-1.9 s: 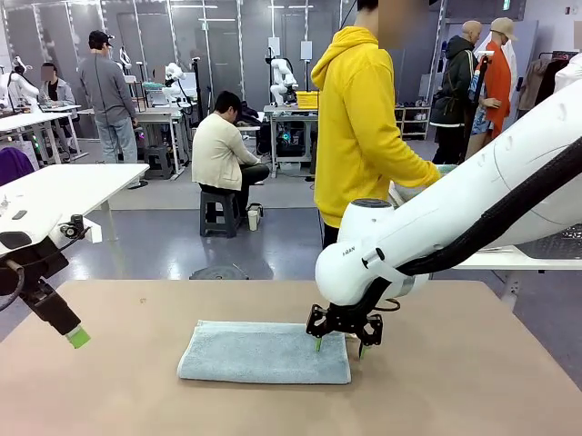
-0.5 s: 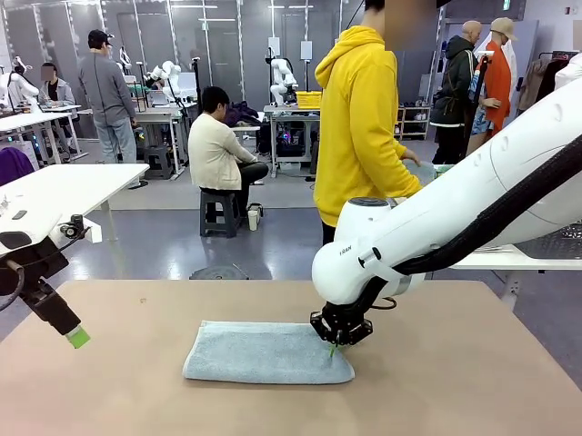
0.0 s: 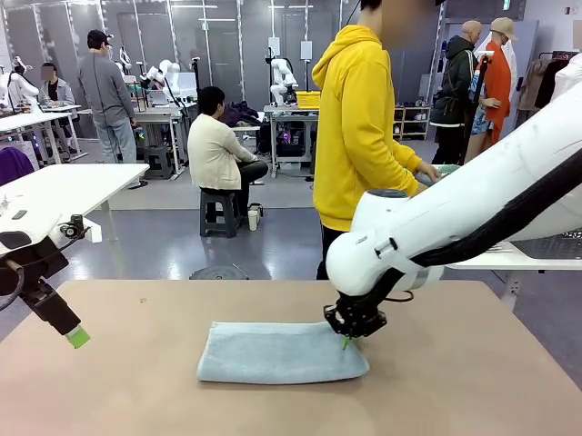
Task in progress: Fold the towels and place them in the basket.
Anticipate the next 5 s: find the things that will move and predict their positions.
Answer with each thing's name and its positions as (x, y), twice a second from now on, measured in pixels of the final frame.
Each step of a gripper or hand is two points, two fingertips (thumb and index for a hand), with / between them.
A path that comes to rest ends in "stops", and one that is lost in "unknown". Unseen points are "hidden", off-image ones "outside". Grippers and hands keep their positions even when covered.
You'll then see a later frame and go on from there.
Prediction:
light blue towel: (282, 353) (334, 352) (326, 350) (317, 351) (308, 354) stops
blue-grey towel: (425, 181) hidden hidden hidden (467, 234) stops
hand on the left: outside outside outside outside (501, 237)/(489, 245) (495, 243)/(487, 253) (425, 244)/(419, 253) (381, 244)/(376, 252) (393, 238)/(388, 246) (388, 239)/(382, 247) outside
robot's right gripper: (350, 346)/(348, 346) (390, 318)/(388, 318) (360, 297)/(358, 297) (315, 300)/(313, 300) (288, 330)/(286, 330) (287, 341)/(271, 341) (299, 335)/(258, 334) (300, 329)/(258, 327) stops

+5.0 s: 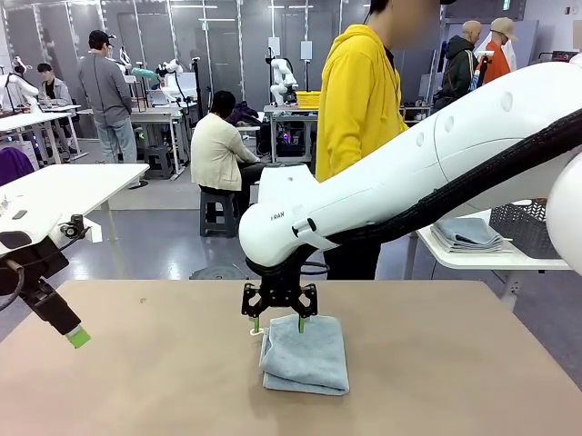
light blue towel: (306, 354) (306, 354) (306, 354) (306, 354) (306, 354) (301, 354) (294, 353) (292, 352) (291, 352) (290, 352) (333, 344)
green towel with loop: hidden hidden (408, 166) (392, 181) (384, 187) (366, 190) (345, 196) (329, 199) (313, 201) (297, 203) (310, 203)
hand on the left: outside (382, 236)/(376, 243) (404, 179)/(406, 186) (403, 172)/(404, 182) (398, 169)/(394, 182) (379, 172)/(376, 187) (352, 177)/(355, 193) (333, 183)/(335, 199) (316, 190)/(316, 204) (299, 196)/(296, 209) (309, 195)/(306, 207)
hand on the right: outside outside (408, 141)/(416, 145) (391, 152)/(398, 159) (392, 156)/(391, 165) (378, 164)/(375, 174) (356, 172)/(355, 183) (339, 181)/(339, 193) (323, 190)/(325, 203) (306, 200)/(310, 213) (321, 202)/(323, 214)
robot's right gripper: (298, 330)/(257, 328) (322, 317)/(277, 306) (357, 342)/(320, 319) (358, 358)/(327, 331) (351, 368)/(325, 338) (336, 362)/(317, 339) (325, 359)/(314, 346) (317, 354)/(314, 351) (316, 353)/(315, 351) (316, 353)/(315, 351) (350, 332)/(348, 331)

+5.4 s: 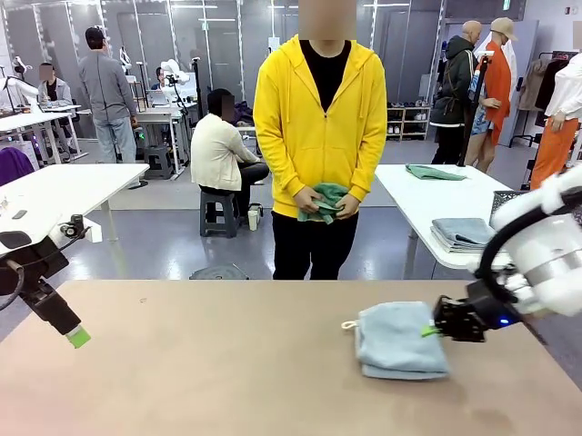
light blue towel: (400, 341) (455, 342) (460, 338) (463, 343) stops
green towel with loop: (324, 203) (326, 204) (308, 207) (298, 209) (296, 210) (295, 210) (288, 210) (280, 210) (275, 213) (276, 222) (281, 238)
hand on the left: (322, 197)/(319, 208) (325, 199)/(322, 209) (305, 201)/(302, 212) (294, 202)/(291, 215) (290, 204)/(288, 215) (290, 204)/(288, 216) (283, 204)/(280, 216) (275, 204)/(273, 216) (268, 206)/(265, 219) (263, 220)/(260, 231) (255, 220)/(253, 231)
hand on the right: (336, 205)/(336, 215) (341, 206)/(341, 216) (323, 209)/(323, 220) (313, 211)/(313, 222) (309, 212)/(309, 222) (309, 212)/(309, 223) (302, 211)/(302, 223) (296, 211)/(296, 223) (292, 212)/(292, 224) (297, 219)/(294, 230) (314, 226)/(310, 239)
robot's left gripper: (82, 342)/(63, 321) (82, 342)/(63, 321) (82, 342)/(63, 321) (82, 342)/(63, 321) (82, 342)/(63, 321) (82, 342)/(63, 321) (82, 342)/(63, 321) (80, 327)/(61, 309) (55, 267)/(36, 262) (55, 282)/(39, 271) (51, 280)/(35, 270)
robot's right gripper: (424, 336)/(422, 334) (482, 340)/(480, 338) (494, 336)/(479, 326) (510, 328)/(489, 319) (528, 307)/(494, 297) (527, 305)/(492, 295) (527, 305)/(492, 295) (528, 293)/(494, 287) (510, 214)/(489, 228) (455, 230)/(442, 256) (458, 236)/(442, 262)

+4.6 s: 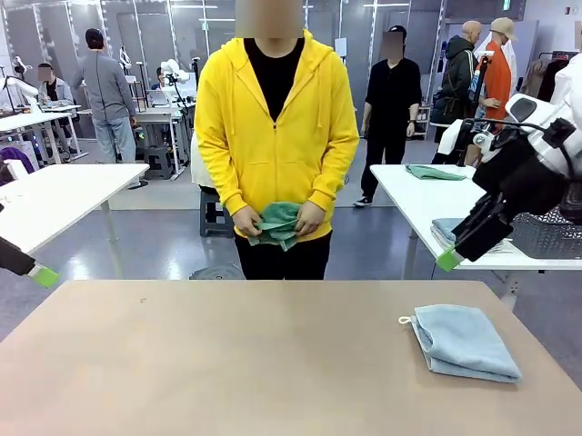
green towel with loop: (276, 224) (280, 244) (271, 246) (264, 266) (262, 341) (262, 357) stops
hand on the left: (262, 223)/(259, 233) (251, 220)/(249, 231) (222, 204)/(222, 218) (194, 206)/(196, 223) (199, 261)/(196, 279) (228, 275)/(227, 290) (260, 261)/(259, 271) (274, 274)/(269, 286) outside outside outside
hand on the right: (298, 221)/(295, 232) (316, 227)/(312, 239) (327, 212)/(321, 227) (337, 210)/(332, 228) (335, 263)/(337, 281) (336, 279)/(341, 293) (343, 247)/(349, 258) (335, 225)/(336, 237) outside outside outside
robot's left gripper: (53, 283)/(37, 271) (51, 280)/(36, 270) (52, 280)/(36, 270) (52, 280)/(36, 270) (52, 280)/(36, 270) (52, 280)/(36, 270) (52, 280)/(36, 270) (52, 280)/(36, 270) (52, 280)/(37, 269) (83, 301)/(83, 267) (119, 350)/(130, 304)
robot's right gripper: (456, 235)/(441, 262) (456, 237)/(441, 262) (456, 237)/(441, 263) (457, 237)/(442, 263) (457, 237)/(442, 263) (457, 237)/(442, 263) (457, 237)/(442, 263) (457, 237)/(442, 263) (456, 236)/(442, 263) (409, 240)/(411, 278) (365, 296)/(376, 339)

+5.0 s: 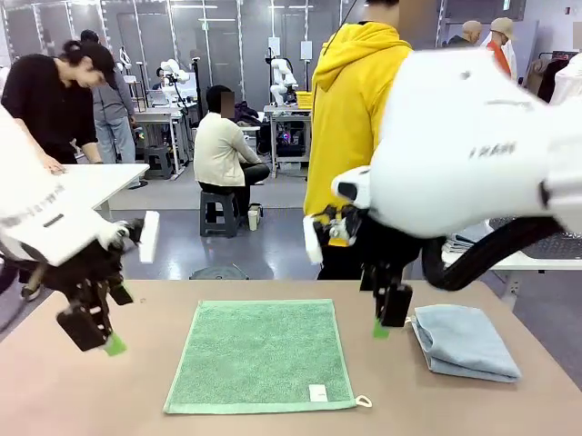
green towel: hidden hidden (436, 173) (435, 169) (416, 158) (407, 177) (418, 189) (433, 181) (450, 166) (435, 185) (427, 197)
hand on the left: outside outside outside outside (424, 163)/(422, 175) (429, 150)/(430, 161) (438, 160)/(438, 169) (453, 156)/(452, 166) (479, 135)/(479, 145) (447, 162)/(446, 172) (438, 183)/(436, 193)
hand on the right: outside outside (403, 164)/(410, 167) (411, 157)/(419, 155) (416, 136)/(424, 133) (406, 143)/(412, 144) outside outside (452, 114)/(460, 112) outside outside
robot's left gripper: (119, 350)/(130, 304) (145, 384)/(155, 338) (159, 410)/(167, 365) (167, 415)/(173, 370) (167, 419)/(174, 374) (167, 433)/(179, 387) outside/(181, 391) outside/(179, 394) outside/(180, 393) (174, 417)/(176, 412) (176, 408)/(178, 403)
robot's right gripper: (365, 296)/(376, 339) (365, 352)/(378, 398) (361, 376)/(370, 426) (358, 378)/(366, 427) (358, 386)/(365, 434) (349, 404)/outside (344, 407)/outside (344, 397)/outside (343, 396)/outside (342, 403)/(345, 430) (343, 405)/(345, 418)

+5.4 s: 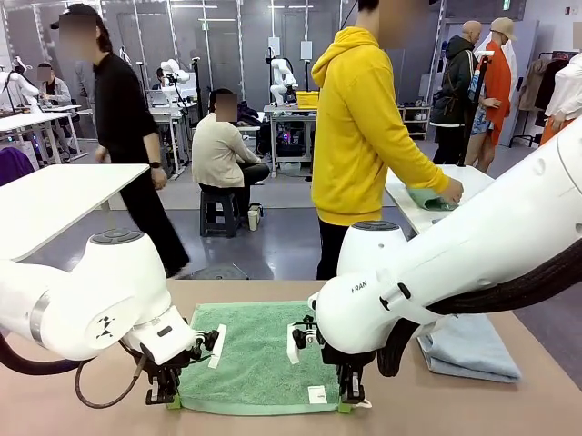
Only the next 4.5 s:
green towel with loop: (262, 358) (261, 362) (260, 365) (259, 364) (260, 355) (261, 345) (260, 339) (259, 333) stops
green towel: (429, 198) (427, 199) (425, 196) (430, 184) (429, 195) hidden hidden hidden hidden (475, 227)
white table: (50, 200) (50, 200) (50, 200) (50, 200) (50, 200) (50, 200) (50, 200) (57, 200) (69, 194) (79, 189)
hand on the left: (460, 192)/(457, 203) (461, 198)/(456, 209) (451, 199)/(447, 209) (427, 195)/(423, 205) (418, 196)/(417, 204) outside outside outside outside (494, 239)/(481, 245)
hand on the right: outside outside outside (430, 162)/(438, 165) (438, 193)/(447, 195) outside outside outside outside outside
robot's left gripper: (176, 406)/(177, 404) (172, 413)/(173, 411) (176, 409)/(176, 407) (173, 413)/(174, 411) (176, 382)/(176, 380) (188, 345)/(189, 343) (190, 323)/(190, 322) (193, 314)/(193, 313) (191, 319)/(192, 318) (195, 320)/(195, 303)
robot's right gripper: (343, 409)/(343, 413) (342, 402)/(343, 405) (340, 398)/(340, 400) (341, 400)/(341, 403) (342, 378)/(342, 381) (333, 340)/(333, 342) (326, 319)/(326, 320) (324, 306)/(324, 307) (326, 310)/(326, 312) (324, 299)/(319, 315)

